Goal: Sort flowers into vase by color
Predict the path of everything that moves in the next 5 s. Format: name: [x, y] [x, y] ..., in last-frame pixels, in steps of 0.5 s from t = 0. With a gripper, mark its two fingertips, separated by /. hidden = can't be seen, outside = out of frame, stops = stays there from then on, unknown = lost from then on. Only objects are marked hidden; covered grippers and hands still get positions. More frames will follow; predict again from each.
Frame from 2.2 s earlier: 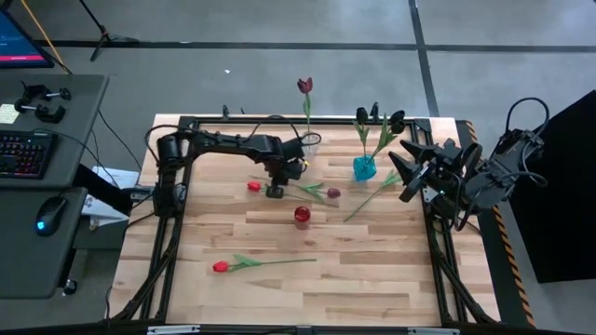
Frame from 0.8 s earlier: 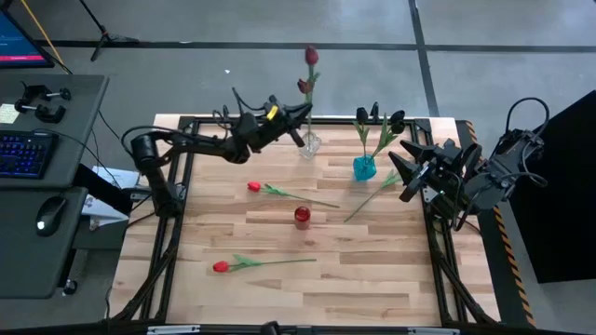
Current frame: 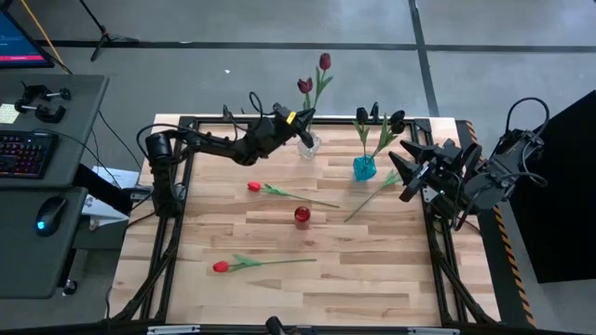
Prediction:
dark purple tulip: [319, 90] [320, 101] [324, 112] [325, 120] stops
robot's left gripper: [315, 110]/[315, 110] [318, 119]/[318, 119] [318, 124]/[319, 124] [315, 126]/[321, 132] [290, 138]/[296, 148] [262, 170]/[268, 179] [261, 189]/[266, 198] [265, 193]/[267, 203] [249, 179]/[251, 190] [251, 168]/[254, 179] [250, 164]/[254, 175]
robot's right gripper: [390, 152]/[400, 143] [390, 152]/[399, 143] [390, 152]/[399, 143] [389, 153]/[399, 144] [389, 154]/[399, 144] [374, 169]/[382, 161] [358, 203]/[365, 194] [341, 217]/[347, 207] [365, 217]/[375, 212] [381, 193]/[390, 199] [378, 187]/[386, 194]

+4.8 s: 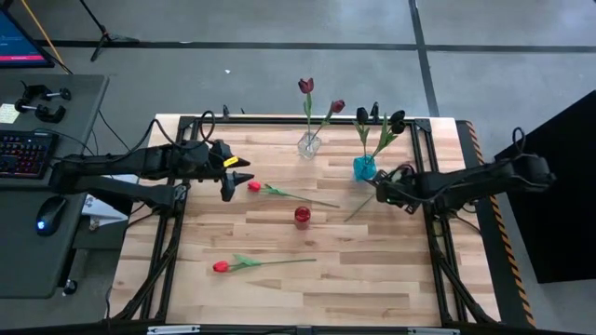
dark purple tulip: [383, 187] [383, 187] [385, 196] [375, 189] [348, 161] [321, 134] [303, 114] [297, 103] [299, 105] [301, 111] [300, 119]
robot's left gripper: [250, 164]/[254, 175] [250, 164]/[254, 175] [251, 167]/[254, 178] [252, 159]/[256, 170] [255, 143]/[258, 151] [241, 113]/[242, 121] [223, 103]/[228, 117] stops
robot's right gripper: [380, 187]/[388, 195] [380, 189]/[387, 196] [388, 198]/[389, 199] [382, 227]/[382, 227] [373, 257]/[373, 257] [310, 160]/[310, 160] [307, 113]/[307, 113] [301, 107]/[301, 107] [304, 111]/[304, 111] [301, 118]/[309, 113] [305, 129]/[318, 120]

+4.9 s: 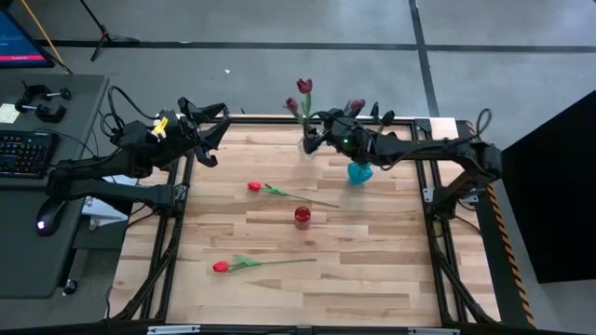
dark purple tulip: [335, 122] [334, 132] [333, 143] [332, 151] [332, 151] [332, 151] [332, 151] [332, 151] [332, 151] [331, 148] [324, 131]
blue vase with black tulips: [359, 171] [359, 171] [359, 171] [359, 171] [359, 171] [359, 171] [360, 170] [362, 165] [365, 160] [367, 156] [367, 156]
robot's right gripper: [303, 124]/[317, 117] [303, 163]/[308, 152] [334, 221]/[336, 207] [343, 248]/[345, 236] [354, 272]/[357, 268] [347, 197]/[347, 197] [348, 187]/[348, 187] [354, 171]/[354, 171] [348, 165]/[348, 165] [327, 163]/[327, 163] [323, 130]/[323, 130]

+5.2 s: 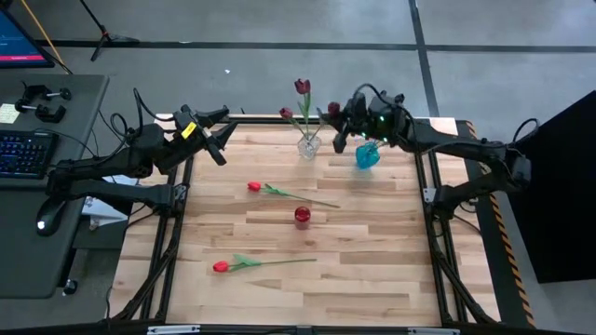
dark purple tulip: [321, 125] [312, 116] [314, 111] stops
red tulip: [280, 193] [280, 193] [280, 193] [280, 193] [280, 193] [280, 193] [280, 193] [281, 194] [301, 185] [314, 153] [328, 98]
robot's left gripper: [229, 110]/[238, 120] [229, 110]/[238, 120] [229, 108]/[237, 119] [228, 108]/[236, 119] [228, 109]/[236, 119] [228, 109]/[235, 119] [228, 110]/[235, 120] [229, 111]/[236, 122] [226, 111]/[234, 122] [224, 110]/[232, 120] [238, 120]/[244, 129]
robot's right gripper: [321, 118]/[321, 118] [295, 117]/[295, 117] [305, 94]/[305, 94] [325, 140]/[326, 136] [328, 208]/[331, 196] [314, 205]/[316, 195] [310, 207]/[312, 197] [314, 203]/[314, 203] [336, 194]/[336, 194] [335, 169]/[335, 169] [328, 146]/[328, 146]

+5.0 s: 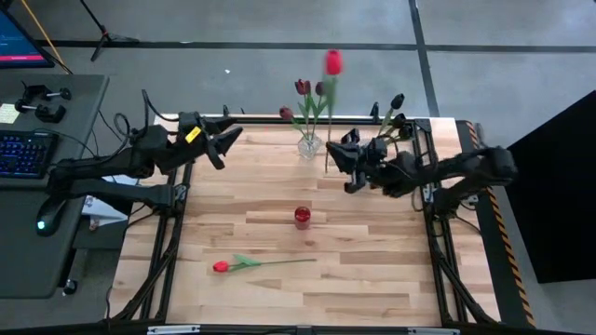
red tulip: [331, 96] [304, 125] [301, 136] [298, 147] [296, 161] [296, 174] [297, 166] [288, 157] [278, 162] stops
robot's left gripper: [237, 119]/[242, 128] [249, 131]/[253, 139] [252, 141]/[254, 148] [277, 162]/[281, 169] [278, 183]/[279, 193] [271, 190]/[271, 197] [270, 180]/[272, 186] [285, 183]/[288, 193] [279, 185]/[282, 196] stops
robot's right gripper: [327, 146]/[327, 146] [306, 173]/[306, 173] [309, 184]/[309, 184] [309, 189]/[309, 189] [310, 194]/[310, 194] [321, 208]/[321, 208] [312, 199]/[312, 199] [306, 189]/[306, 189] [293, 194]/[293, 194] stops

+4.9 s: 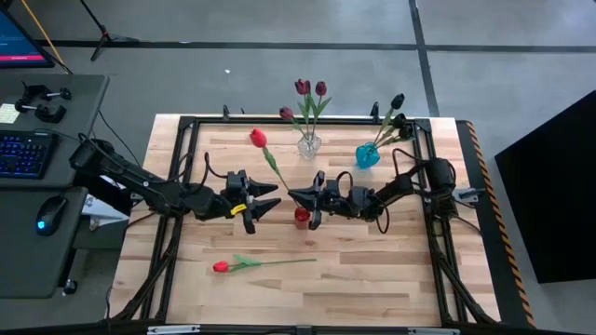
red tulip: [274, 164] [278, 167] [283, 170] [281, 174] [281, 173] [282, 173] [285, 171] [289, 170] [297, 168] [308, 173] [316, 172]
small red vase: [302, 218] [305, 216] [309, 215] [309, 215] stops
robot's left gripper: [278, 188]/[281, 200] [278, 188]/[281, 200] [278, 189]/[281, 200] [278, 189]/[281, 201] [278, 189]/[281, 201] [267, 188]/[268, 200] [244, 172]/[244, 185] [245, 173]/[246, 187] [247, 174]/[247, 188] [246, 173]/[247, 186] [246, 169]/[247, 183]
robot's right gripper: [289, 192]/[289, 192] [290, 200]/[290, 200] [302, 197]/[302, 197] [301, 200]/[303, 195] [303, 206]/[307, 193] [300, 190]/[303, 178] [287, 191]/[291, 178] [287, 184]/[288, 180] [300, 178]/[300, 178] [306, 184]/[306, 184] [313, 184]/[314, 183]

